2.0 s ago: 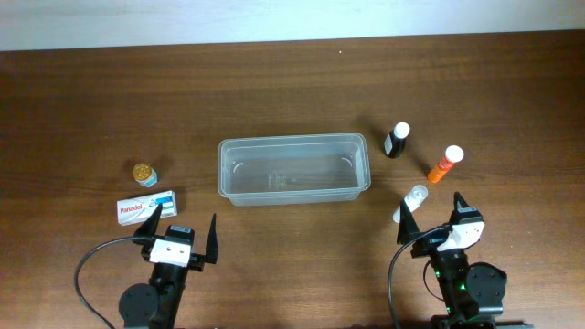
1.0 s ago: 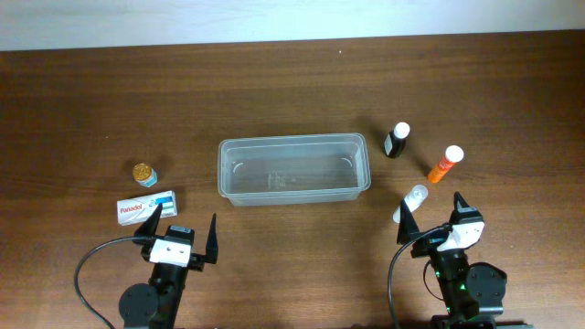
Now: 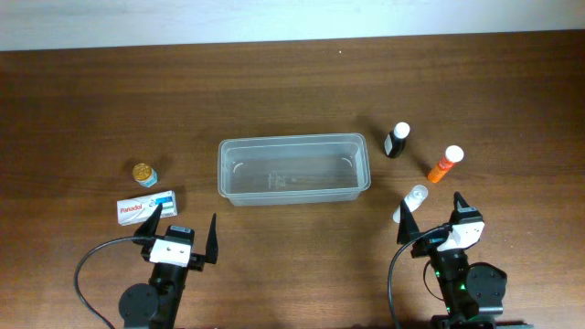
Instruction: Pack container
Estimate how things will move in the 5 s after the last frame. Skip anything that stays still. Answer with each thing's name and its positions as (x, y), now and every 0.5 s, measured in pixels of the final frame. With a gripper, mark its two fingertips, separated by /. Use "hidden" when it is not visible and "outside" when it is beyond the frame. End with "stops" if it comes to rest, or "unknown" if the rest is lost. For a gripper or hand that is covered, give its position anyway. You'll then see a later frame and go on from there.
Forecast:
robot's right gripper: (405, 202)/(450, 196) (405, 202)/(450, 196) (405, 202)/(450, 196) (405, 201)/(450, 195) (407, 202)/(454, 193) (423, 195)/(475, 188) (402, 168)/(446, 170) (410, 173)/(452, 198) (394, 185)/(435, 206) (397, 187)/(434, 209) (404, 194)/(422, 205)

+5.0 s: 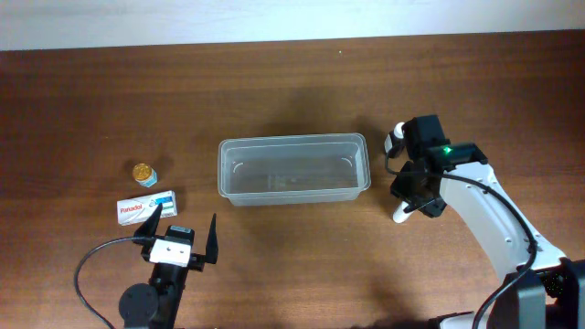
white spray bottle: (409, 204) (413, 207) (415, 209) (396, 149) hidden (347, 156) (346, 158) (348, 159) stops
robot's right gripper: (404, 194)/(422, 205) (411, 199)/(423, 206) (410, 202)/(420, 206) (389, 141)/(400, 142) (350, 141)/(362, 139) (337, 151)/(348, 150) (336, 153)/(346, 153) (339, 154)/(349, 153) (339, 155)/(350, 155) (335, 157)/(357, 156) (343, 109)/(378, 110)

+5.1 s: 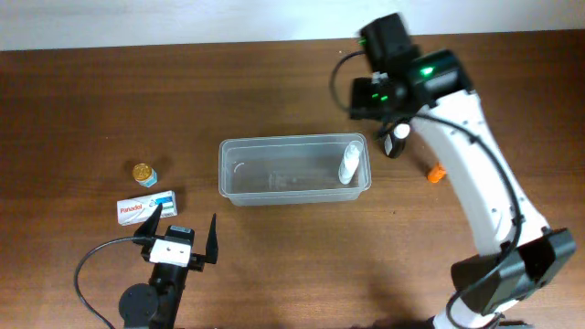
dark bottle with white cap: (397, 140) (397, 140) (397, 140) (396, 140) (398, 137) (378, 129) (323, 122) (325, 152) hidden hidden hidden
robot's right gripper: (360, 105)/(394, 109) (379, 117)/(411, 119) (384, 130)/(413, 132) (388, 141)/(402, 142) (391, 144)/(400, 145) (400, 103)/(410, 104) (322, 124)/(332, 122) (316, 154)/(327, 152) (324, 159)/(334, 159) (323, 165)/(333, 165) (321, 167)/(336, 167)

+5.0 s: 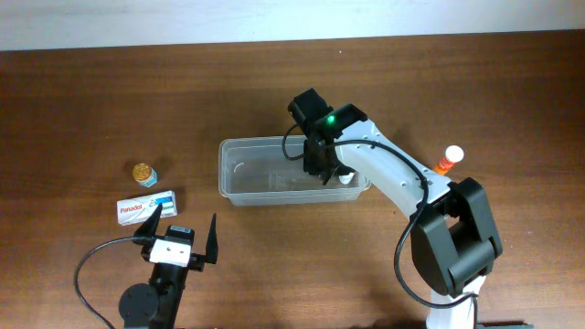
orange tube with white cap: (445, 164) (445, 164) (445, 164) (445, 164) (445, 164) (445, 165) (446, 166) (446, 171) (453, 129) (372, 123) (339, 157)
robot's right gripper: (321, 167)/(336, 167) (320, 162)/(336, 162) (327, 126)/(352, 125) (439, 87)/(475, 100) (443, 143)/(475, 154) (434, 150)/(464, 159) (446, 156)/(460, 161) (449, 161)/(457, 163) (459, 118)/(468, 121) (376, 118)/(385, 117) (340, 149)/(349, 146)

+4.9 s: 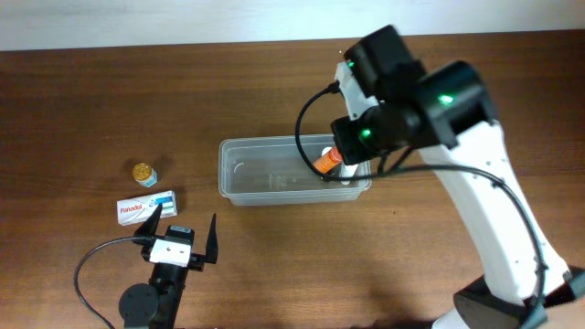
orange tube with white cap: (337, 154) (344, 167) (348, 170) (352, 173) stops
robot's left gripper: (163, 205)/(213, 215) (163, 205)/(213, 215) (163, 205)/(213, 215) (163, 205)/(213, 215) (163, 205)/(213, 215) (163, 205)/(213, 215) (163, 205)/(213, 215) (163, 205)/(213, 215) (141, 207)/(194, 209) (136, 182)/(185, 175) (138, 198)/(177, 174)
robot's right gripper: (342, 147)/(351, 144) (344, 158)/(353, 155) (348, 167)/(356, 165) (350, 175)/(358, 172) (349, 172)/(359, 169) (344, 175)/(368, 169) (359, 133)/(412, 128) (491, 104)/(546, 128) (512, 106)/(566, 135) stops

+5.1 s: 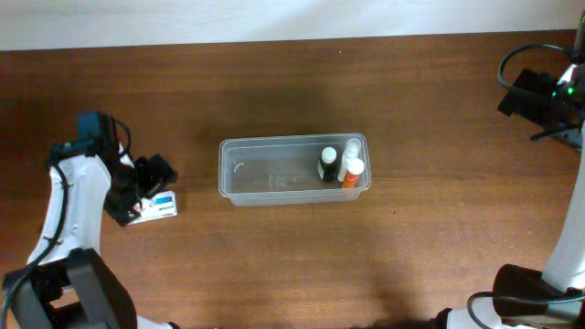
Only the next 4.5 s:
white Panadol box: (147, 207) (147, 207) (147, 207) (147, 207) (148, 210) (150, 210) (157, 210) (168, 203) (179, 182) (220, 151)
robot's left gripper: (141, 209)/(175, 179) (145, 236)/(155, 195) (137, 229)/(144, 188) (141, 234)/(149, 194) (142, 232)/(154, 200) (148, 222)/(165, 201) (158, 219)/(171, 205) (180, 217)/(192, 206) (172, 188)/(186, 179) (213, 142)/(233, 147)

